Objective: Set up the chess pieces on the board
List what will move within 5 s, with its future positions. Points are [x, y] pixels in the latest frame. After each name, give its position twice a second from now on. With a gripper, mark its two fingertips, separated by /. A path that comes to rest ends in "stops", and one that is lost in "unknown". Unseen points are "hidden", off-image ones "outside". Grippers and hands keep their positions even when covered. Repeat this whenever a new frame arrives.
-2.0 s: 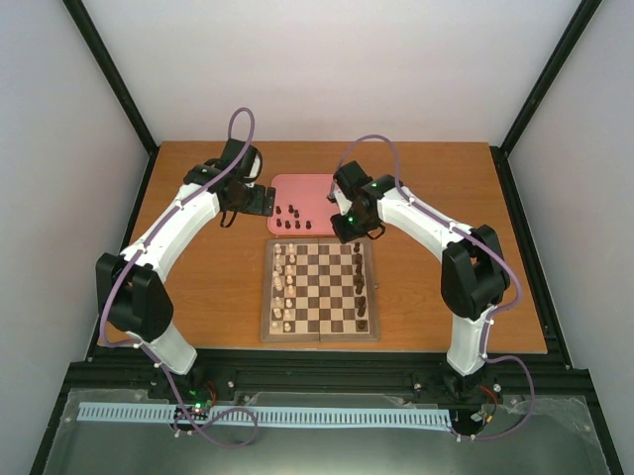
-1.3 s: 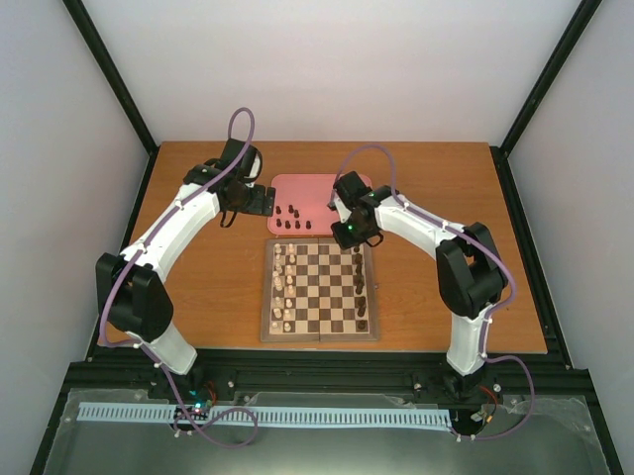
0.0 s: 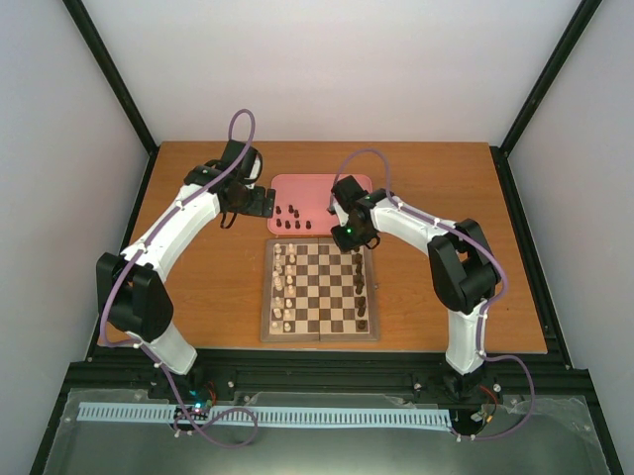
robot's right gripper: [340, 247]/[349, 243] [330, 231]/[342, 227] [307, 220]/[318, 216] [300, 227]/[311, 223] [302, 226]/[310, 224] [302, 221]/[308, 219] [303, 222]/[308, 220] [306, 221]/[307, 220] [308, 200]/[310, 200] [334, 227]/[335, 227] [341, 257]/[343, 257]

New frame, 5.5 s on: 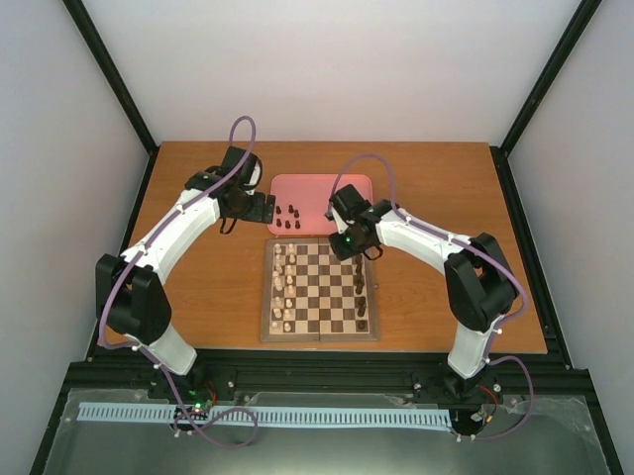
robot's right gripper: [340, 251]/[341, 250] [341, 255]/[342, 254] [342, 256]/[343, 256] [341, 253]/[342, 252] [340, 254]/[344, 252] [338, 252]/[346, 248] [337, 236]/[356, 229] [310, 212]/[330, 206] [292, 220]/[308, 214] [293, 226]/[305, 222] [293, 225]/[301, 222]

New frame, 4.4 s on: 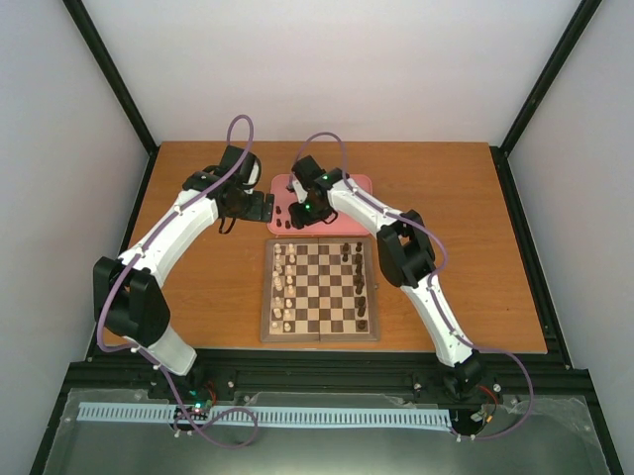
dark chess pawn: hidden [297, 225] hidden hidden hidden hidden hidden hidden hidden hidden [346, 268]
robot's right gripper: [293, 226]/[306, 221] [293, 224]/[302, 221] [296, 223]/[297, 223] [304, 215]/[305, 214] [338, 259]/[340, 258] [344, 269]/[345, 269] [342, 269]/[344, 268] [343, 268]/[345, 268] [344, 268]/[345, 267] [341, 269]/[348, 267] [332, 252]/[342, 248]

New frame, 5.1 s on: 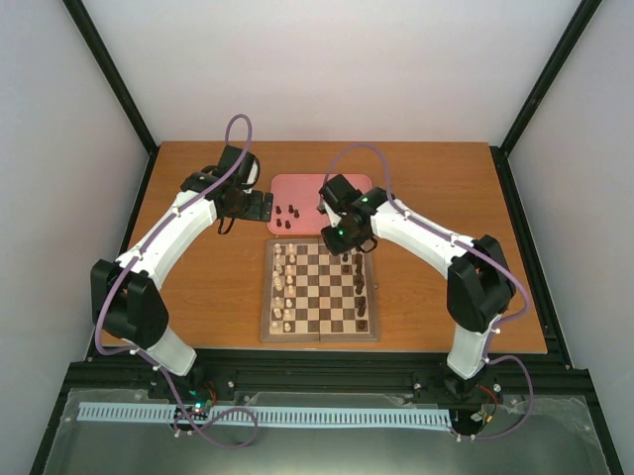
robot's right gripper: [330, 248]/[341, 243] [292, 217]/[307, 211] [288, 211]/[302, 206] [292, 215]/[304, 212] [292, 213]/[299, 211] [295, 212]/[296, 212] [305, 199]/[306, 199] [343, 248]/[345, 247] [341, 270]/[343, 269] [342, 274]/[344, 273] [343, 278]/[345, 277]

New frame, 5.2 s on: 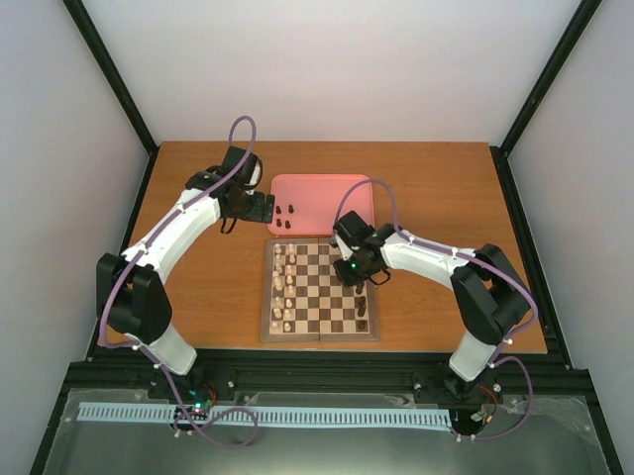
robot's left gripper: [233, 208]/[269, 212] [233, 209]/[269, 213] [233, 209]/[269, 213] [233, 209]/[269, 213] [240, 206]/[273, 210] [266, 208]/[288, 209] [288, 194]/[302, 195] [290, 204]/[300, 205] [286, 210]/[296, 211] [290, 210]/[293, 211] [294, 202]/[296, 203]
robot's right gripper: [343, 279]/[345, 278] [343, 279]/[346, 278] [341, 278]/[346, 277] [332, 269]/[351, 260] [331, 228]/[364, 216] [356, 209]/[391, 202] [365, 206]/[399, 202] [362, 208]/[395, 204] stops

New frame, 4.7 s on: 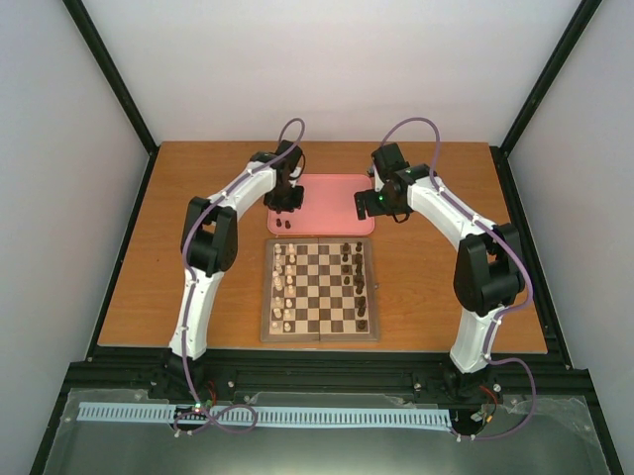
robot's left gripper: [289, 209]/[292, 210] [319, 224]/[322, 224] [332, 284]/[334, 285] [339, 289]/[342, 291] [343, 290]/[346, 291] [346, 290]/[349, 291] [346, 290]/[348, 292] [347, 289]/[349, 291] [346, 289]/[349, 291] [341, 291]/[348, 295] [336, 287]/[351, 296]
robot's right gripper: [360, 212]/[393, 208] [362, 210]/[395, 206] [368, 211]/[401, 207] [370, 212]/[403, 208] [372, 212]/[405, 208] [374, 215]/[407, 212] stops

